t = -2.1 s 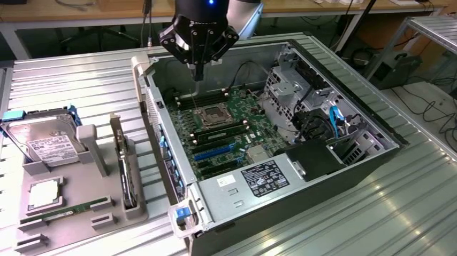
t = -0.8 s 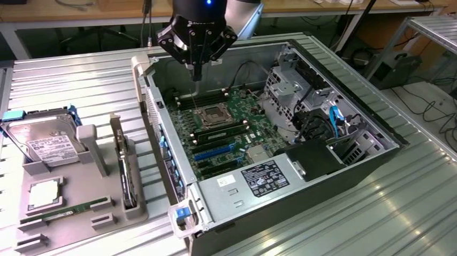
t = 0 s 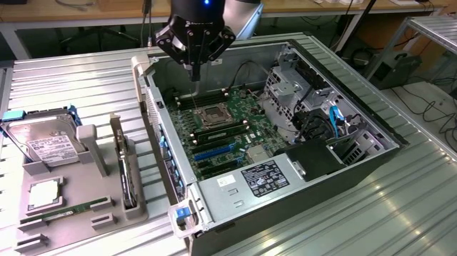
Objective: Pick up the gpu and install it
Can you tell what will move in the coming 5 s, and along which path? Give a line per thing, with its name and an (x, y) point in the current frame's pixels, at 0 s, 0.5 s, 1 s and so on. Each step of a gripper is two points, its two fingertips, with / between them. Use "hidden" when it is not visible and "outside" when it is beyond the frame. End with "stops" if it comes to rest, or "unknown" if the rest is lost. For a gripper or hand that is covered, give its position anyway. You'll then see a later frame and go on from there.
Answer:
gripper: (195, 78)/(195, 78) (194, 78)/(194, 78) (192, 78)/(191, 79) (190, 79)/(189, 79) (187, 79)/(187, 79) (185, 80)/(185, 80) (183, 80)/(183, 80) (181, 80)/(181, 80) (180, 80)/(180, 81) (178, 81)/(178, 81) (176, 81)/(176, 81)

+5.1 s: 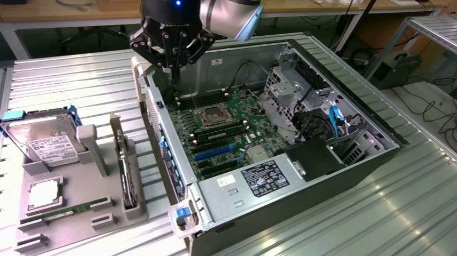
gripper: (176, 81)/(176, 81) (174, 81)/(174, 81) (173, 82)/(172, 82) (171, 82)/(171, 82) (170, 82)/(169, 82) (168, 83)/(168, 83) (167, 83)/(166, 83) (165, 83)/(165, 83) (163, 84)/(163, 84) stops

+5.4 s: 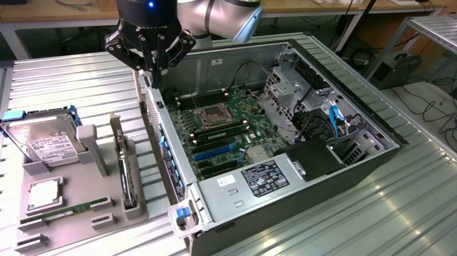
gripper: (158, 84)/(158, 85) (155, 85)/(155, 85) (153, 85)/(152, 86) (150, 86)/(150, 86) (148, 86)/(148, 86) (146, 87)/(145, 87) (143, 87)/(143, 88) (141, 88)/(141, 88) (139, 89)/(139, 89) (136, 89)/(136, 89) (134, 90)/(133, 90)

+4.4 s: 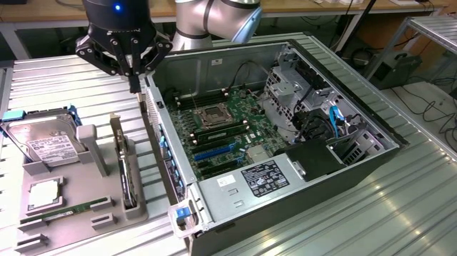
gripper: (137, 89)/(137, 89) (134, 90)/(134, 90) (132, 90)/(132, 90) (131, 90)/(131, 90) (131, 91)/(131, 91) (131, 92)/(131, 92) (132, 94)/(132, 94) (133, 96)/(132, 97) (133, 98)/(133, 98) stops

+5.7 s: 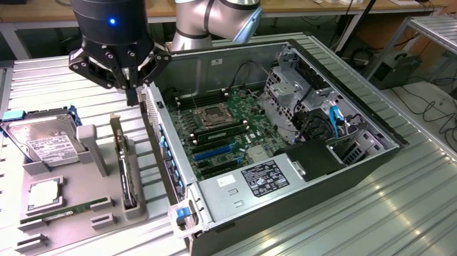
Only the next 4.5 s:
gripper: (134, 101)/(134, 101) (135, 103)/(134, 103) (135, 104)/(135, 104) (135, 105)/(135, 106) (136, 107)/(136, 107) (137, 109)/(136, 109) (137, 111)/(137, 111) (137, 112)/(137, 112) stops

